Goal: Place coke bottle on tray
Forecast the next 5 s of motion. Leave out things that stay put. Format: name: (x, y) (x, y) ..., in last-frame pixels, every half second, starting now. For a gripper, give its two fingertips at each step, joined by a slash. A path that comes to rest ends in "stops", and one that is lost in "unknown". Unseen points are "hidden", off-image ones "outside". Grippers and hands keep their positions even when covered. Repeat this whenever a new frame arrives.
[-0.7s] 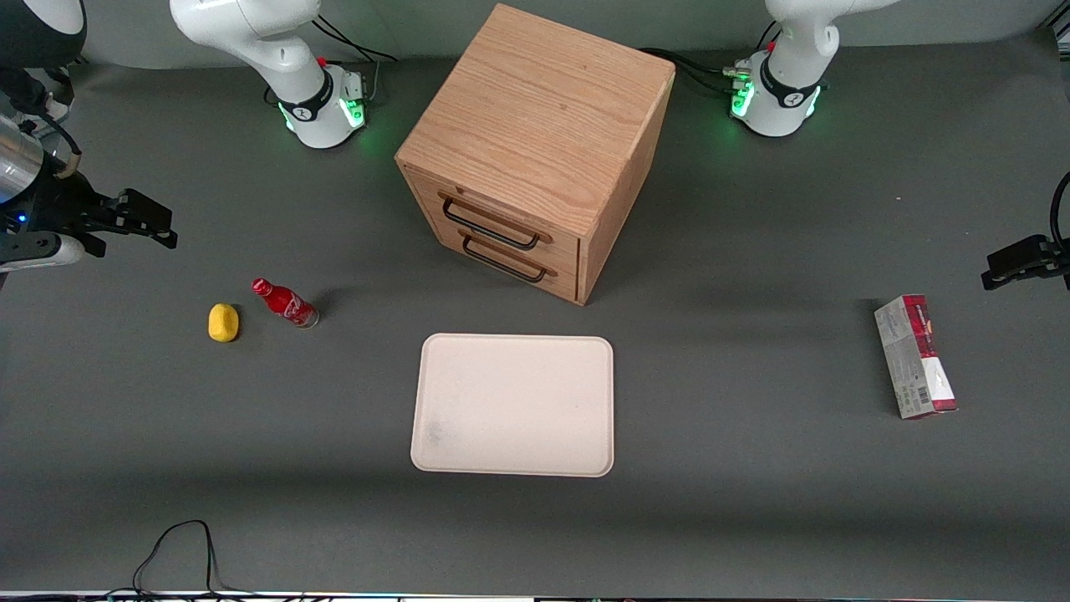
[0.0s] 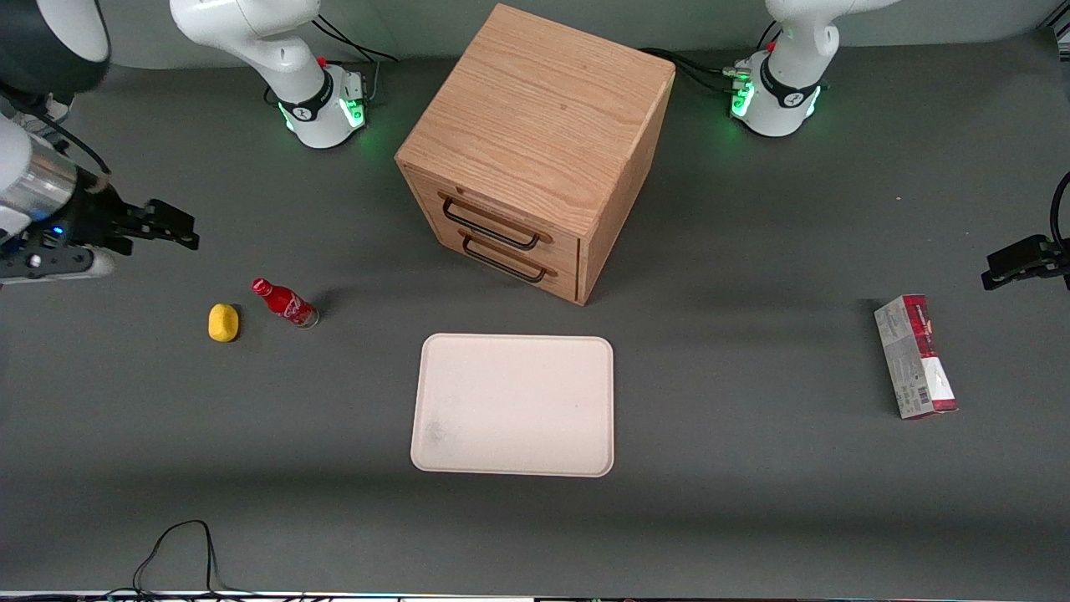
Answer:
red coke bottle: (289, 304) (289, 304) (289, 304) (289, 304) (284, 305) (254, 300) (200, 283) (291, 336) (397, 397) (428, 419) (438, 426)
left gripper: (199, 246)/(194, 222) (247, 274)/(250, 251) (288, 298)/(298, 275) (284, 299)/(294, 279) (271, 297)/(278, 284) (239, 292)/(245, 277) (181, 270)/(185, 253) (279, 324)/(285, 307) (395, 389)/(403, 372) (433, 422)/(440, 403) (442, 427)/(449, 406)

